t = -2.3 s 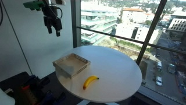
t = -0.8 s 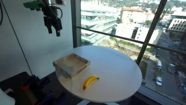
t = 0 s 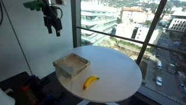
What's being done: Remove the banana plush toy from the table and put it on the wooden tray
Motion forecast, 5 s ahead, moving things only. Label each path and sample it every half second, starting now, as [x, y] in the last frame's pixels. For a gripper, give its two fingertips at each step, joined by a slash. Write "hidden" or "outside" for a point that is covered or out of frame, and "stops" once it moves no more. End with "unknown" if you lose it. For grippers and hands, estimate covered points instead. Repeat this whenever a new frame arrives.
gripper: [58, 37]/[51, 34] [58, 37]/[51, 34] [63, 35]/[56, 33] [71, 36]/[64, 33] [79, 38]/[72, 35] [84, 44]/[77, 40] [88, 47]/[81, 44] [90, 55]/[83, 51] [92, 62]/[85, 58] [94, 66]/[87, 61] [94, 66]/[87, 61]

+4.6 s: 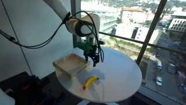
gripper: [94, 66]/[87, 62] [94, 66]/[87, 61] [95, 65]/[87, 61] [95, 65]/[88, 61] [94, 69]/[87, 64] [94, 73]/[87, 68] [95, 76]/[88, 71] [95, 77]/[88, 72] [94, 80]/[88, 74] [95, 81]/[88, 76] [95, 81]/[89, 76]

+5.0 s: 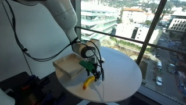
yellow banana plush toy: [90, 81] [90, 81] [90, 81] [90, 81] [90, 81] [90, 81] [90, 81] [90, 78] [91, 75] [91, 73] [88, 71]
gripper: [95, 81]/[89, 76] [95, 81]/[89, 76] [95, 81]/[88, 76] [94, 81]/[88, 76] [93, 82]/[88, 78] [92, 81]/[89, 79] [92, 81]/[89, 79] [92, 78]/[90, 76] [93, 76]/[90, 73] [93, 74]/[90, 72] [91, 72]/[88, 70]

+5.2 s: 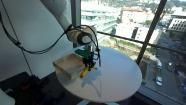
yellow banana plush toy: [87, 70] [84, 68] [83, 68] [83, 68] [83, 66] [83, 63] [82, 60] [80, 58] [78, 57] [76, 56] [74, 56]
gripper: [89, 71]/[86, 69] [86, 69]/[84, 67] [86, 69]/[83, 67] [86, 69]/[83, 67] [85, 67]/[82, 66] [86, 64]/[83, 63] [84, 61]/[81, 59] [82, 59]/[79, 57] [80, 58]/[77, 56] [78, 56]/[75, 55] [76, 56]/[73, 55]

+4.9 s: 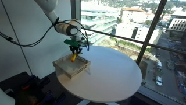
yellow banana plush toy: [75, 56] [73, 55] [72, 56] [71, 57] [71, 59] [72, 60] [71, 61] [69, 63] [67, 64] stops
gripper: [77, 56]/[74, 55] [75, 56]/[72, 55] [74, 56]/[71, 55] [73, 57]/[70, 56] [73, 59]/[70, 58] [74, 60]/[71, 60] [74, 61]/[71, 60] [76, 60]/[69, 59] [77, 60]/[69, 59] [77, 60]/[70, 58] [77, 59]/[70, 56]

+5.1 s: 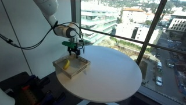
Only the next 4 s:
gripper: [77, 58]/[71, 56] [77, 55]/[71, 53] [77, 53]/[71, 51] [77, 51]/[71, 48] [75, 50]/[69, 47] [72, 49]/[66, 47] [71, 49]/[65, 46] [69, 48]/[63, 45] [69, 49]/[63, 46]

